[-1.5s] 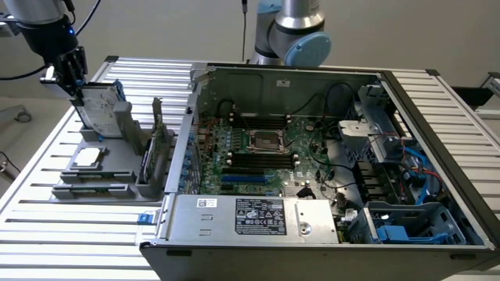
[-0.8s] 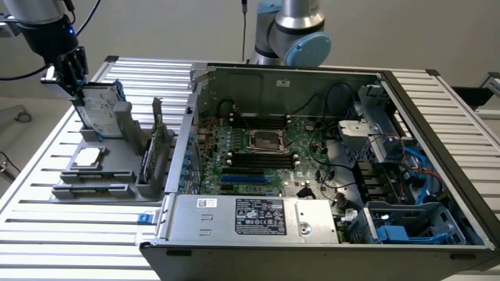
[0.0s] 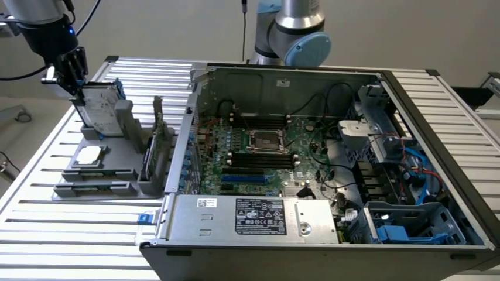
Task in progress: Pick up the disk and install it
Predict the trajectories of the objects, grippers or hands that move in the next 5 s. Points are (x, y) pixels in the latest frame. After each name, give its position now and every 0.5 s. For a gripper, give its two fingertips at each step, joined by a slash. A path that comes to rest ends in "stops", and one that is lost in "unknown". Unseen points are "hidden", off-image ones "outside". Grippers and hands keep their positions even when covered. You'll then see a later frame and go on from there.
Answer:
hard disk in blue caddy: (104, 110) (104, 110) (104, 110) (104, 110) (104, 110) (101, 104) (98, 98) (95, 92) (92, 86) (88, 78) (86, 68)
gripper: (86, 100)/(83, 107) (86, 100)/(83, 107) (86, 100)/(83, 107) (86, 100)/(83, 107) (86, 101)/(83, 107) (86, 100)/(82, 107) (82, 94)/(79, 100) (78, 85)/(74, 92) (73, 76)/(69, 83) (68, 67)/(64, 73) (63, 56)/(59, 63)

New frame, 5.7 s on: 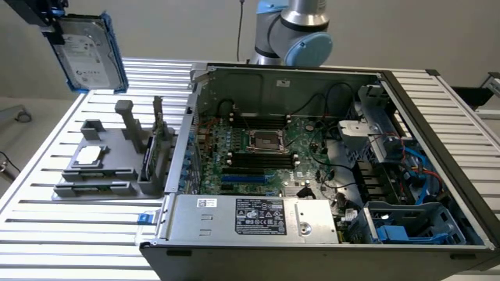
hard disk in blue caddy: (88, 53) (94, 42) (103, 34) (112, 27) (124, 27) (132, 30) (138, 34) (149, 36) (161, 38) (175, 39) (189, 41)
gripper: (67, 41)/(62, 47) (73, 29)/(69, 35) (80, 17)/(75, 23) (89, 10)/(84, 16) (100, 9)/(96, 15) (107, 12)/(103, 19) (114, 16)/(111, 22) (127, 19)/(124, 25) (141, 21)/(138, 28) (155, 23)/(153, 30) (169, 26)/(167, 33)

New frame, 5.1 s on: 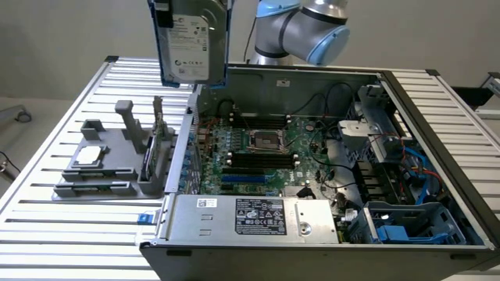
hard disk in blue caddy: (192, 41) (207, 43) (223, 45) (238, 47) (252, 49) (267, 52) (280, 55) (294, 60) (298, 65) (304, 70) (312, 76)
gripper: (172, 26)/(170, 33) (186, 28)/(186, 36) (201, 31)/(201, 38) (216, 33)/(217, 41) (232, 35)/(233, 43) (247, 38)/(249, 46) (259, 41)/(261, 49) (267, 45)/(269, 54) (273, 50)/(276, 59) (278, 56)/(281, 66) (285, 61)/(289, 71)

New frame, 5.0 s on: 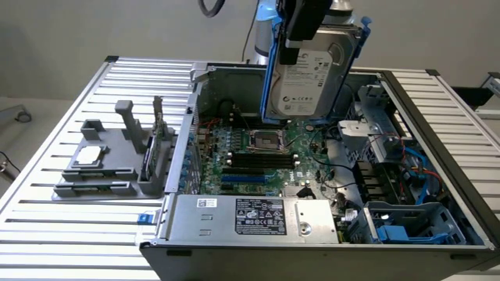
hard disk in blue caddy: (312, 76) (323, 80) (334, 85) (344, 89) (355, 94) (365, 99) (375, 104) (384, 109) (393, 115) (403, 121) (414, 127)
gripper: (285, 61)/(289, 71) (294, 66)/(298, 76) (303, 71)/(307, 81) (313, 76)/(317, 87) (323, 81)/(329, 92) (334, 87)/(340, 98) (345, 92)/(351, 104) (352, 98)/(358, 110) (360, 103)/(367, 116) (370, 109)/(378, 122) (378, 114)/(386, 128)

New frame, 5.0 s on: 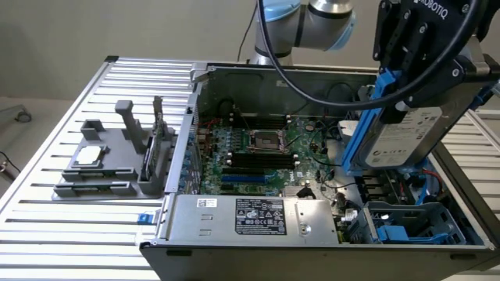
hard disk in blue caddy: (414, 127) (424, 122) (433, 118) (443, 115) (450, 123) (455, 132) (458, 143) (461, 154) (461, 164) (457, 173) (452, 178)
gripper: (378, 114)/(386, 128) (385, 113)/(394, 128) (398, 104)/(407, 119) (406, 102)/(416, 117) (413, 108)/(424, 124) (420, 116)/(431, 132) (426, 123)/(438, 141) (431, 134)/(444, 153) (433, 149)/(445, 169) (431, 157)/(443, 177) (427, 162)/(439, 182)

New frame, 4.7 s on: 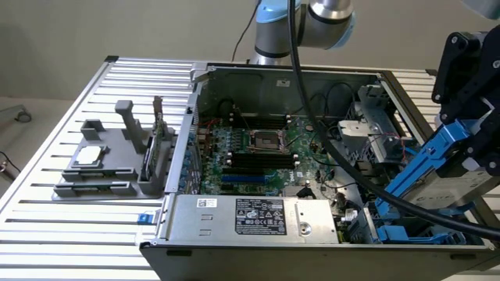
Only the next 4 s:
hard disk in blue caddy: (455, 176) (450, 179) (449, 182) (451, 185) stops
gripper: (429, 160)/(441, 179) (426, 163)/(437, 183) (426, 166)/(437, 185) (427, 168)/(438, 187) (426, 169)/(437, 188) stops

